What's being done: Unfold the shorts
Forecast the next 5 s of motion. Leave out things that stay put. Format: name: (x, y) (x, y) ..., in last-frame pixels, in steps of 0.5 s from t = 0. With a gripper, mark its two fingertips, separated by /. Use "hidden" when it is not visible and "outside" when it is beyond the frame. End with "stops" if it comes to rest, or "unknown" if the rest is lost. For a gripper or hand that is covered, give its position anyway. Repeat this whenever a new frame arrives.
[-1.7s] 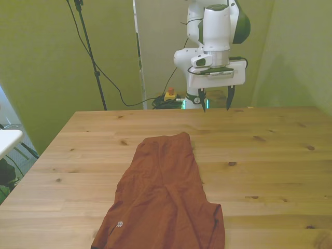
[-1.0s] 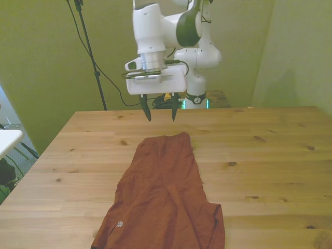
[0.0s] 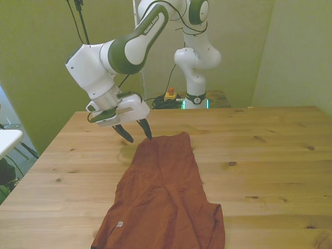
rust-orange shorts: (162, 201) (162, 201) (162, 201) (163, 201) (165, 202) (167, 202) (169, 202) (173, 199) (180, 196) (189, 193) (192, 192)
gripper: (132, 140)/(150, 137) (137, 144)/(154, 138) (139, 145)/(156, 138) (144, 145)/(155, 140) (145, 144)/(150, 142) (153, 140)/(153, 140) (181, 132)/(181, 132) (207, 133)/(207, 133) (229, 134)/(229, 134) (235, 129)/(235, 129) (233, 131)/(238, 127)

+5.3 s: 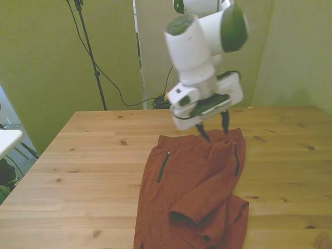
gripper: (211, 139)/(223, 133) (157, 187)/(184, 184) (163, 223)/(191, 227) (176, 214)/(205, 219) (171, 198)/(198, 203) (162, 179)/(186, 183) (168, 193)/(193, 194) (178, 203)/(205, 203) (178, 204)/(202, 204) (183, 205)/(195, 205) (188, 203)/(189, 203)

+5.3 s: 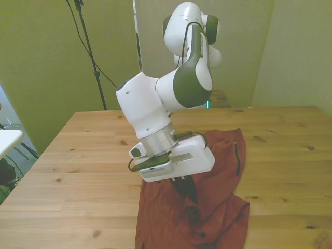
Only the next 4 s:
rust-orange shorts: (193, 192) (198, 193) (212, 195) (216, 196) (217, 196) stops
gripper: (196, 202)/(196, 202) (248, 195)/(248, 195) (283, 196)/(283, 196) (305, 207)/(305, 207) (318, 210)/(329, 206) (229, 208)/(256, 208) (221, 184)/(252, 182) (210, 154)/(237, 152) (209, 133)/(231, 130)

